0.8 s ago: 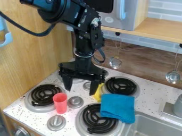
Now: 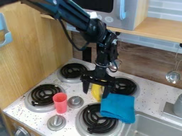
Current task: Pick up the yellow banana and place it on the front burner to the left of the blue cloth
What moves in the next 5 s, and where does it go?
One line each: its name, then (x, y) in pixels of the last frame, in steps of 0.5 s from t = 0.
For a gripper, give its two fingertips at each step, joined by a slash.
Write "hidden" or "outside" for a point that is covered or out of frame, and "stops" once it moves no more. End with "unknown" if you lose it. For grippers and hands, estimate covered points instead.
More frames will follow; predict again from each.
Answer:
yellow banana: (97, 90) (97, 90) (97, 90) (97, 90) (97, 90) (96, 90) (96, 90) (83, 85) (64, 76) (77, 91) (90, 105)
black robot gripper: (86, 93)/(104, 98) (78, 89)/(96, 93) (71, 84)/(87, 89) (80, 84)/(96, 88) (86, 87)/(102, 90) (88, 92)/(101, 94) (90, 95)/(100, 97) (77, 90)/(88, 91) (57, 82)/(70, 83) (70, 96)/(83, 96) (83, 110)/(96, 108)

